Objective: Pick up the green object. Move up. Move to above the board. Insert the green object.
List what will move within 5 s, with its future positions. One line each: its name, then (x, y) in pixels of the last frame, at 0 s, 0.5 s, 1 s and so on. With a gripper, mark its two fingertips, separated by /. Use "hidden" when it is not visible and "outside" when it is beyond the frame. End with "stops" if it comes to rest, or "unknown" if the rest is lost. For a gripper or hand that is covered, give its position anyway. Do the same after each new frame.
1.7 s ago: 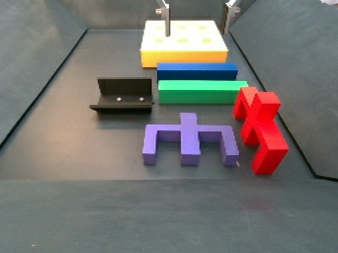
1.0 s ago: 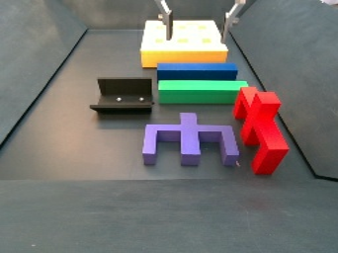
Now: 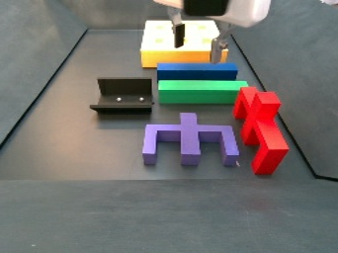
green rectangular bar: (202, 92) (202, 92) (202, 92) (202, 92) (202, 92) (202, 92) (202, 93) (202, 93) (203, 93) (205, 92) (207, 79)
gripper: (179, 45)/(212, 60) (188, 50)/(209, 68) (192, 55)/(210, 74) (194, 61)/(207, 81) (195, 73)/(201, 93) (195, 78)/(199, 98) (198, 84)/(201, 103) (198, 88)/(199, 97) (199, 88)/(201, 97) (200, 88)/(202, 96) (203, 71)/(205, 79)

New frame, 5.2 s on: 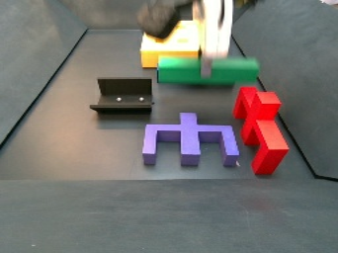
green rectangular bar: (208, 70) (223, 1) hidden hidden hidden hidden hidden hidden (190, 0) (189, 8) (189, 25)
gripper: (203, 60)/(205, 68) outside outside outside outside outside outside outside outside (180, 2)/(193, 2) (181, 25)/(194, 24)

